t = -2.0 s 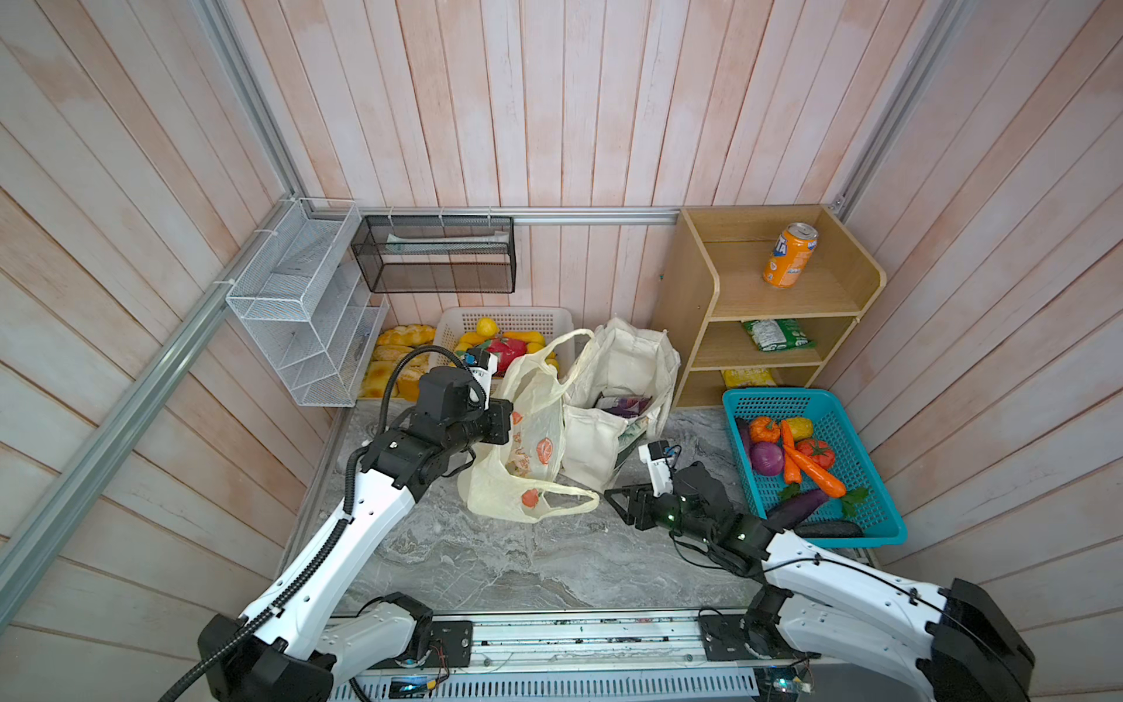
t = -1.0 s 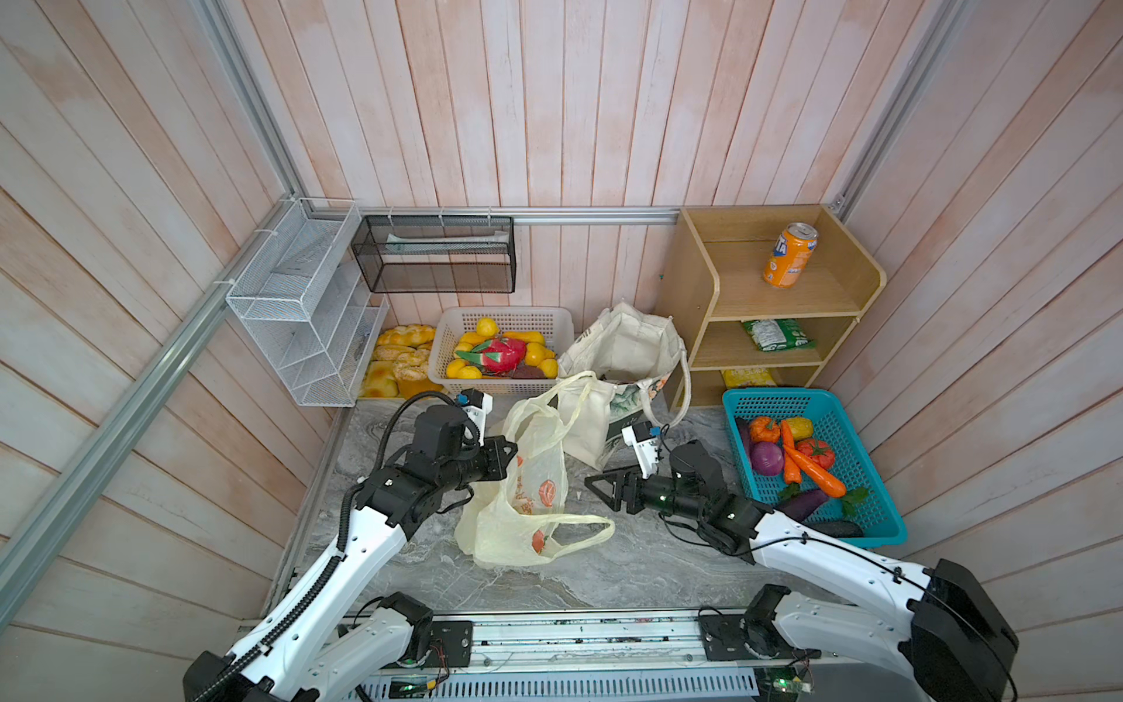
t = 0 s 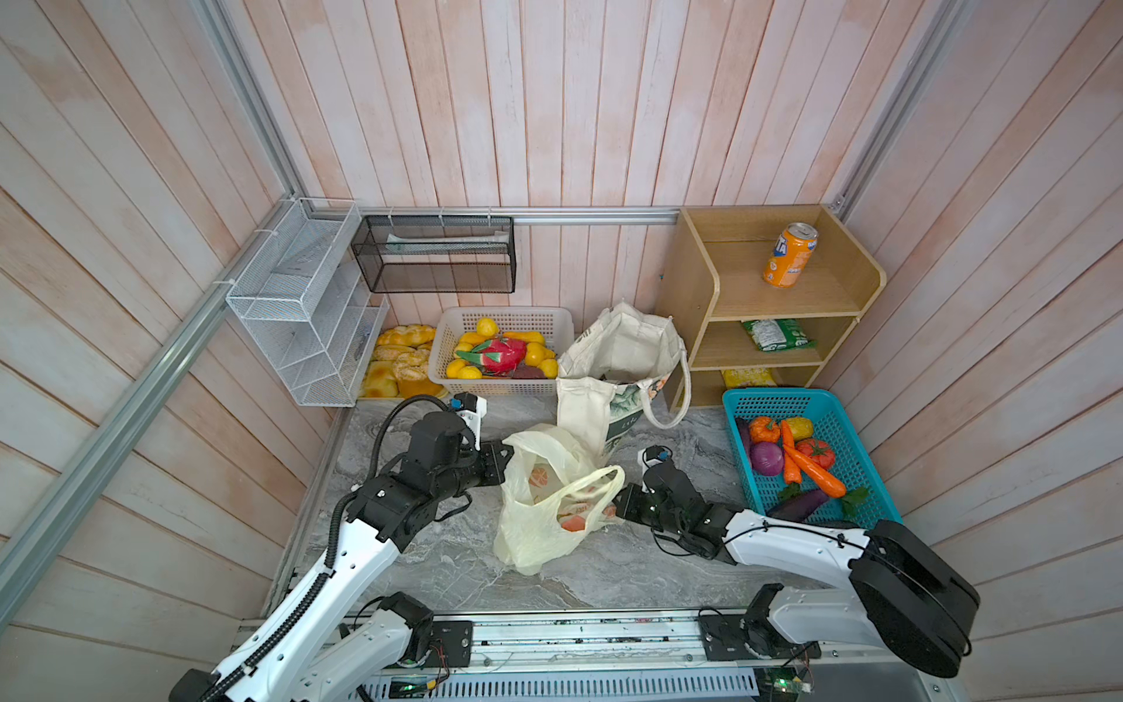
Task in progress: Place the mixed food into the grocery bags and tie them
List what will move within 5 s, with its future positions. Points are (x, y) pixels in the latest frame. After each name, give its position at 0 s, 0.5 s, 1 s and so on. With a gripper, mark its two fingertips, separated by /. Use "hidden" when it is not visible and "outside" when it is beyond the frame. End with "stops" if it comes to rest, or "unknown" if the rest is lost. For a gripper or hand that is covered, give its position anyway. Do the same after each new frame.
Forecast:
purple onion: (767, 458) (767, 458) (767, 458) (767, 458) (767, 458) (767, 458) (765, 455) (763, 445) (760, 428) (683, 458) (637, 511)
right gripper: (612, 500)/(616, 509) (593, 465)/(607, 486) (712, 426)/(715, 448) (764, 424)/(755, 444) (781, 426)/(767, 444) (776, 431)/(764, 451) (770, 432)/(760, 456) (761, 427)/(761, 453) (760, 418)/(753, 439) (667, 458)/(679, 476) (621, 511)/(635, 528)

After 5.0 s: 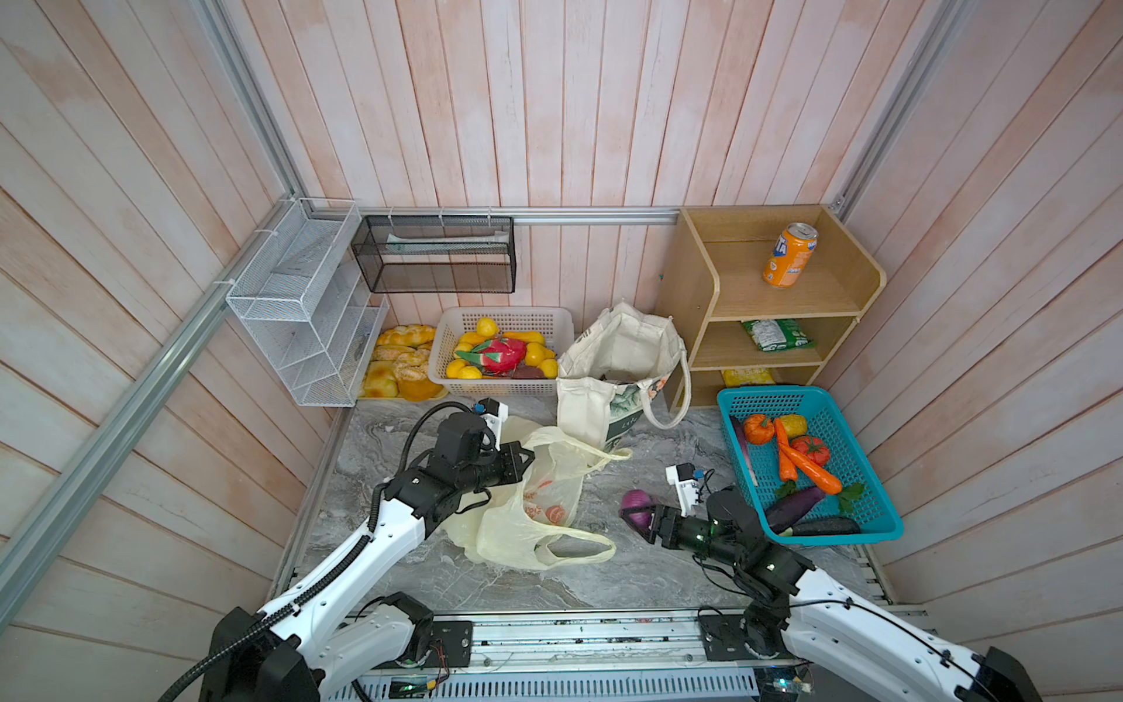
pale yellow plastic bag: (528, 498) (533, 509) (526, 509) (530, 521) (548, 521) (565, 513) (580, 513) (587, 519) (584, 528) (578, 528) (571, 525)
purple onion: (637, 511) (572, 488) hidden hidden (586, 498) (600, 516) (609, 520) (619, 505) hidden hidden (600, 520)
left gripper: (535, 455)/(535, 458) (551, 465)/(551, 469) (567, 456)/(567, 460) (567, 467)/(567, 470) (579, 468)/(579, 472) (603, 458)/(603, 462) (617, 459)/(617, 463) (621, 466)/(621, 470) (626, 474)/(626, 477) (614, 482)/(614, 485) (601, 482)/(601, 486)
right gripper: (621, 511)/(635, 528) (558, 491)/(570, 507) (542, 491)/(551, 511) (542, 497)/(551, 516) (569, 500)/(580, 518) (586, 516)/(595, 534) (595, 516)/(601, 535) (604, 499)/(610, 519) (602, 502)/(609, 521) (594, 504)/(600, 526) (599, 495)/(604, 523)

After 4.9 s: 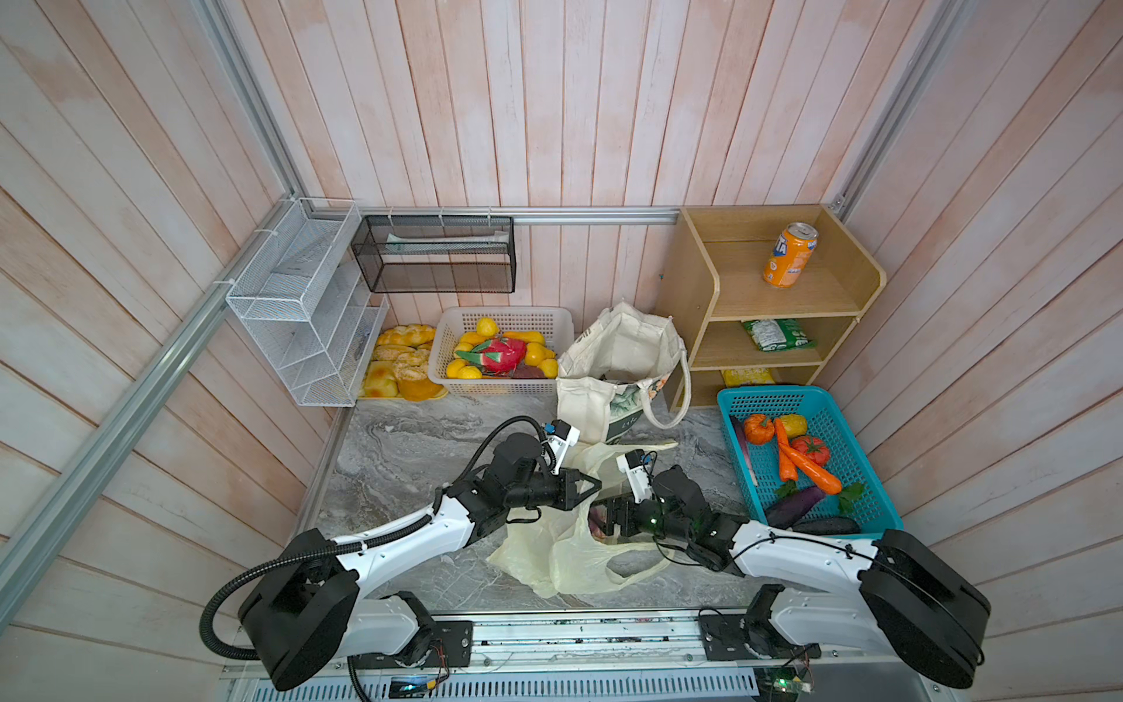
right gripper: (590, 504)/(593, 532) (635, 461)/(646, 488) (710, 413)/(720, 441) (757, 420)/(762, 447) (804, 426)/(804, 453) (805, 444)/(801, 467) (805, 458)/(797, 479) (804, 456)/(795, 475) stops

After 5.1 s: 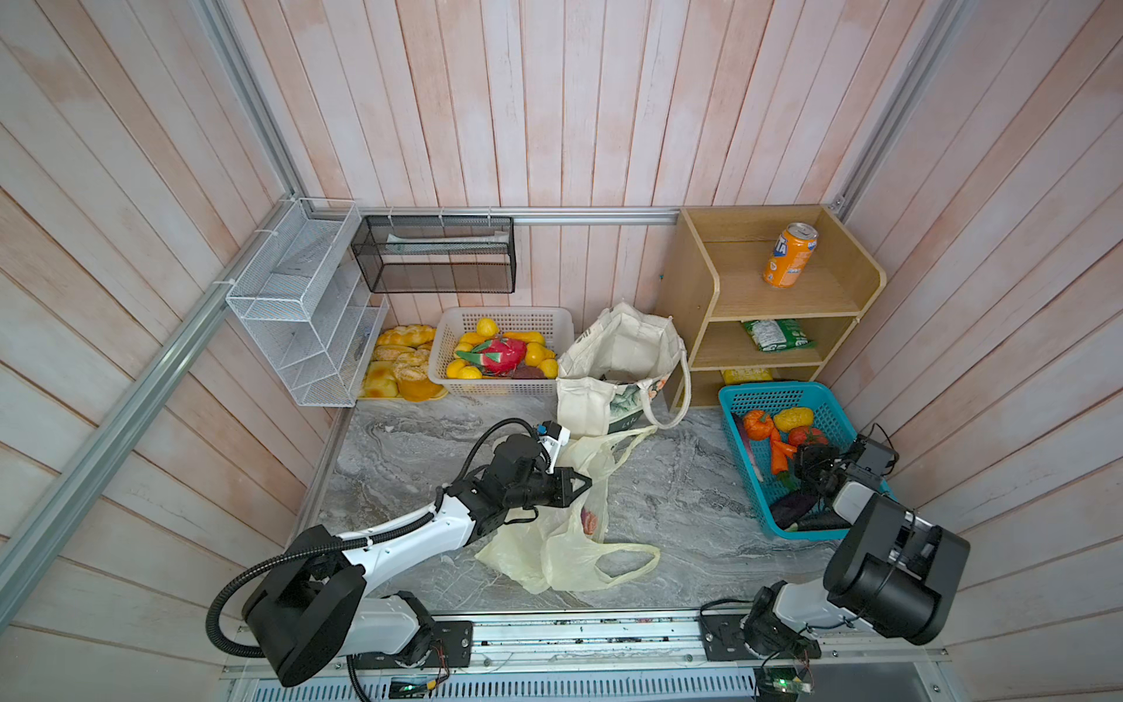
orange carrot with green leaves: (781, 458) (781, 458) (781, 458) (778, 458) (775, 457) (772, 456) (753, 429) (704, 463) (656, 507) (619, 503) (591, 499)
right gripper: (805, 446)/(795, 469) (800, 434)/(789, 461) (793, 423)/(777, 442) (786, 427)/(770, 441) (780, 434)/(765, 445) (774, 441)/(760, 449) (747, 427)/(745, 439) (696, 470)/(701, 482) (649, 513)/(655, 523) (610, 505)/(616, 514) (583, 496)/(587, 505)

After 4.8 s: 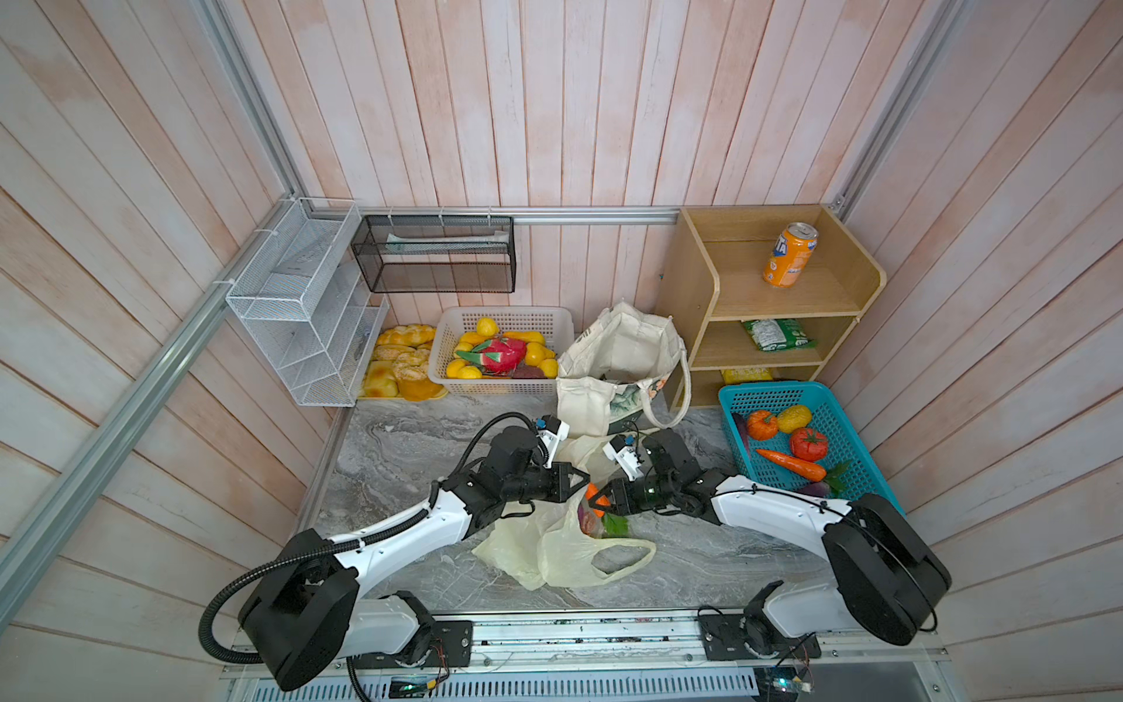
right gripper: (590, 500)/(595, 509) (572, 490)/(576, 500) (575, 484)/(580, 501) (580, 483)/(584, 503) (602, 470)/(617, 490) (625, 472)/(642, 490) (631, 464)/(645, 481) (632, 451)/(644, 467) (633, 438)/(642, 454) (636, 424)/(647, 444) (631, 436)/(643, 455)

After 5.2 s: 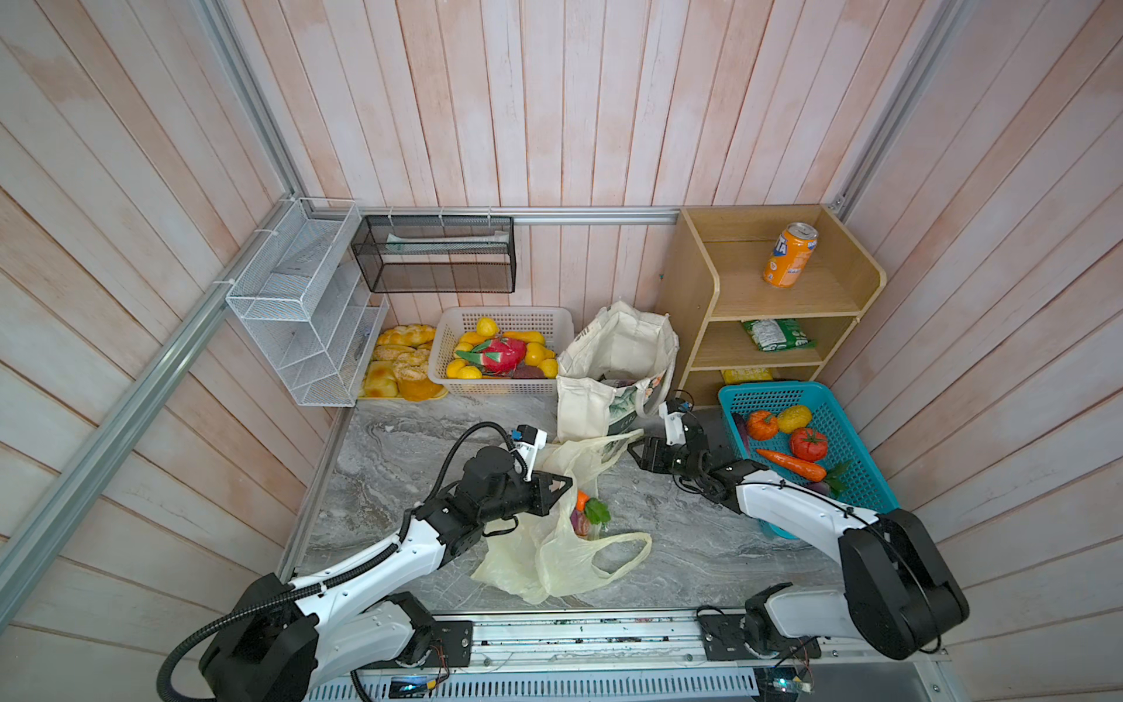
pale yellow plastic bag: (553, 525) (553, 525) (553, 526) (553, 526) (567, 511) (605, 471) (597, 471) stops
orange carrot with green leaves: (583, 502) (581, 502) (581, 502) (581, 502) (587, 495) (591, 470) (584, 476) stops
left gripper: (572, 479)/(572, 483) (570, 479)/(570, 483) (568, 484)/(568, 488) (568, 484)/(568, 488) (570, 477)/(567, 485) (577, 449)/(560, 479) (585, 427)/(566, 460) (594, 416)/(575, 446) (591, 408)/(581, 424) (584, 405)/(583, 409) (583, 405)/(581, 409)
right gripper: (626, 448)/(639, 465) (618, 439)/(626, 455) (611, 441)/(623, 458) (618, 439)/(625, 451) (627, 424)/(630, 429) (620, 385)/(623, 390) (605, 391)/(609, 397) (596, 397)/(600, 403) (628, 398)/(636, 416) (649, 411)/(660, 432) (637, 421)/(648, 437)

